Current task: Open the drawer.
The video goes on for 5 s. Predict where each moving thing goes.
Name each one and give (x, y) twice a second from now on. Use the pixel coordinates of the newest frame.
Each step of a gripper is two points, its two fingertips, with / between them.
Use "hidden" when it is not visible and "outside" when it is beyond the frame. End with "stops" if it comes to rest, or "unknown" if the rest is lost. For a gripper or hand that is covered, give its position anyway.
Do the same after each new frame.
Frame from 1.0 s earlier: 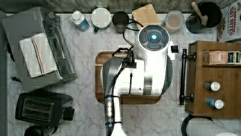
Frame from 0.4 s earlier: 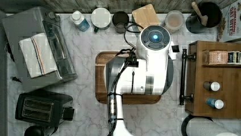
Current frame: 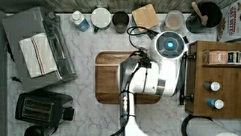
wooden drawer with black handle: (214, 78) (214, 78) (214, 78) (214, 78) (214, 78) (214, 78) (214, 78) (214, 78) (212, 78) (204, 78) (191, 77)
gripper: (163, 61)/(145, 55) (186, 64)/(168, 59) (201, 71)/(183, 66) (200, 72)/(182, 69) (193, 76)/(175, 73) (188, 75)/(172, 73) (185, 75)/(170, 73) (185, 75)/(170, 72) (183, 75)/(168, 72) (174, 74)/(159, 70) (157, 72)/(143, 69)

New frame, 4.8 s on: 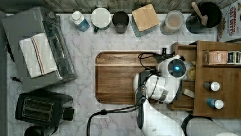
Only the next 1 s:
wooden drawer with black handle: (196, 77) (184, 77) (181, 77)
bag of potato chips: (194, 71) (182, 70) (179, 70)
beige rectangular bar: (193, 95) (182, 95) (179, 94)
gripper: (164, 72)/(150, 69) (151, 71)/(136, 70) (147, 72)/(132, 70)

